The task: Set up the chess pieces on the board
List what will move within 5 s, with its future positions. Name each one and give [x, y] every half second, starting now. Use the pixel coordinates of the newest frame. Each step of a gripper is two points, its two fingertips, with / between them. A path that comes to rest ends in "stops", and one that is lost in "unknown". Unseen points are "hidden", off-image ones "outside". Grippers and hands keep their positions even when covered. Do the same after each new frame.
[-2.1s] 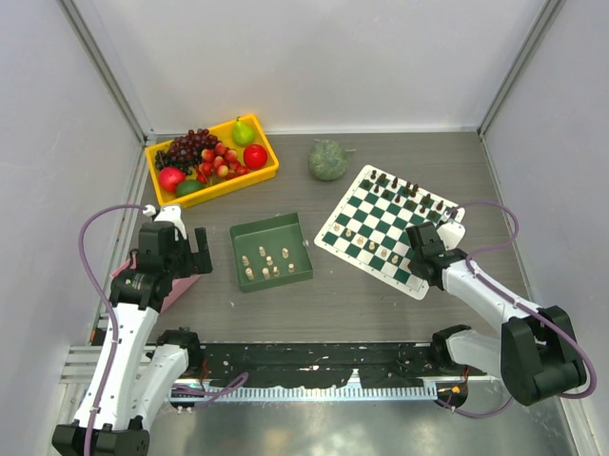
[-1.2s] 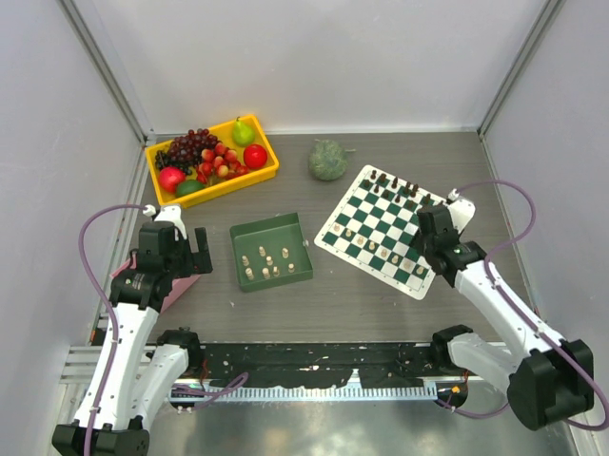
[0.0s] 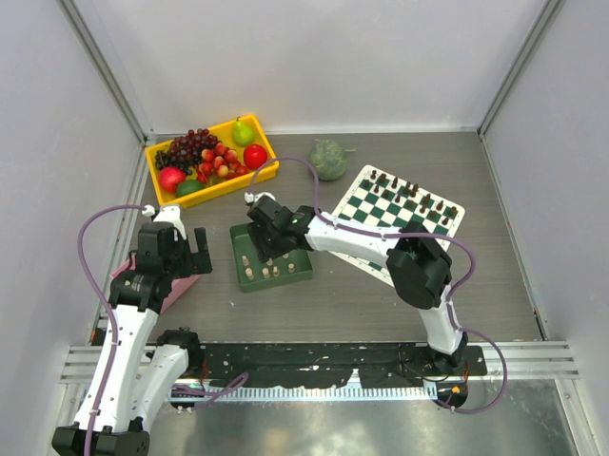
light wooden chess piece: [269, 260] [269, 260] [269, 260] [269, 260] [269, 260] [268, 259] hidden hidden hidden hidden [329, 235]
robot's right gripper: [261, 257]/[274, 251] [262, 256]/[273, 251] [263, 258]/[272, 253] [264, 259]/[272, 256] [266, 259]/[270, 257] [265, 256]/[269, 254] [274, 227]/[278, 225] [325, 224]/[330, 224] [322, 234]/[326, 234] [327, 236]/[331, 236] [327, 233]/[332, 232]

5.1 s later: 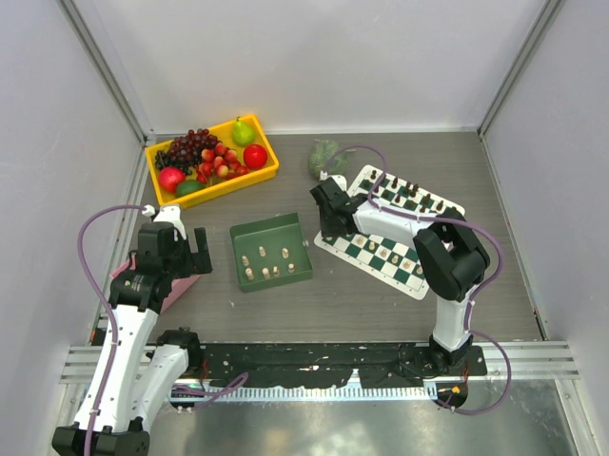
robot's right gripper: [327, 232]/[332, 232] [325, 234]/[336, 233] [302, 221]/[317, 218] [276, 244]/[290, 239] [280, 251]/[291, 246] [281, 251]/[288, 248] [283, 252]/[288, 250] [285, 251]/[288, 249] [287, 237]/[290, 236] [313, 225]/[316, 225] [341, 234]/[345, 234]

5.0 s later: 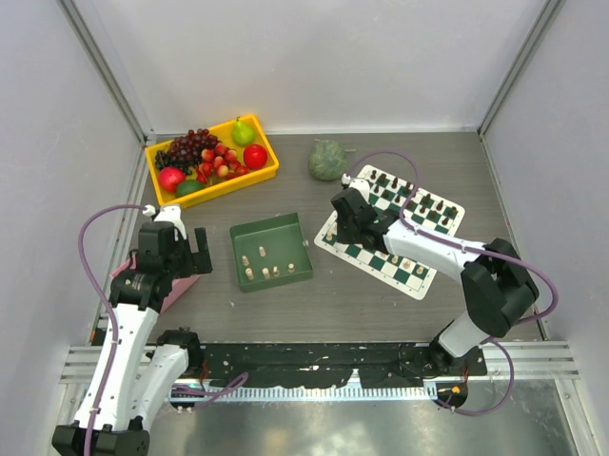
robot's right gripper: [341, 234]/[344, 234] [340, 238]/[343, 238] [340, 241]/[343, 241] [337, 241]/[348, 241] [311, 220]/[329, 217] [263, 251]/[280, 244] [256, 257]/[271, 250] [254, 250]/[265, 245] [258, 252]/[267, 247] stops

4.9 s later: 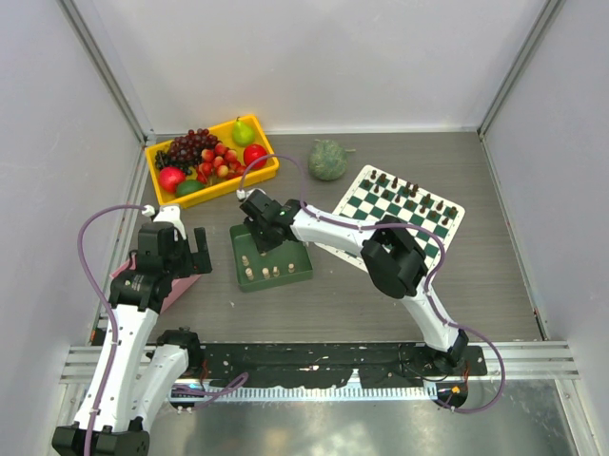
light wooden chess piece: [262, 251] hidden hidden hidden hidden hidden hidden hidden hidden [352, 248] [352, 248]
robot's right gripper: [260, 250]/[264, 248] [276, 239]/[280, 237] [330, 240]/[334, 239] [352, 245]/[356, 245] [352, 247]/[356, 247] [351, 245]/[355, 246] [349, 245]/[357, 245] [348, 237]/[363, 237] [338, 228]/[360, 228] [330, 233]/[355, 231] [305, 230]/[330, 228]

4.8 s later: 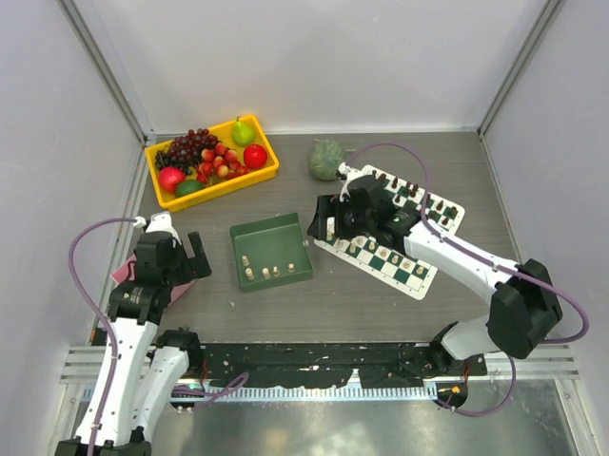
robot's right gripper: [310, 231]/[335, 228] [310, 194]/[341, 191] [318, 221]/[347, 223] [306, 212]/[338, 207] [260, 248]/[282, 237] [265, 264]/[276, 256] [254, 271]/[269, 260] [246, 277]/[259, 267] [245, 277]/[256, 268] [245, 275]/[252, 269] [246, 271]/[251, 267]

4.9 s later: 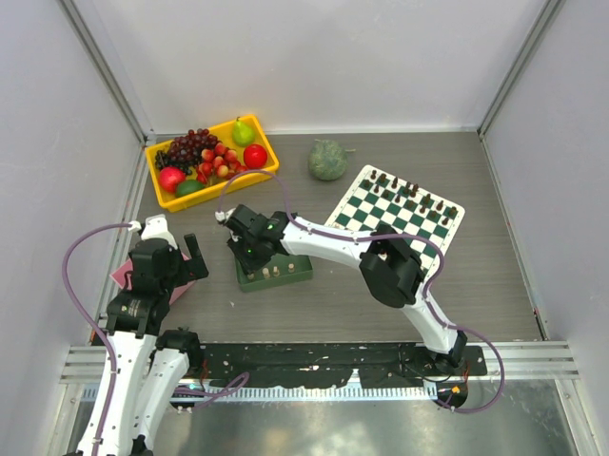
light wooden chess piece: [249, 274] hidden hidden hidden hidden hidden hidden hidden [365, 254] [365, 254] hidden
robot's right gripper: [246, 272]/[251, 269] [251, 234]/[256, 231] [331, 234]/[337, 233] [363, 244]/[369, 244] [365, 247]/[370, 247] [365, 249]/[370, 249] [364, 251]/[369, 251] [361, 252]/[372, 252] [339, 227]/[358, 225] [268, 255]/[284, 246] [256, 268]/[269, 260]

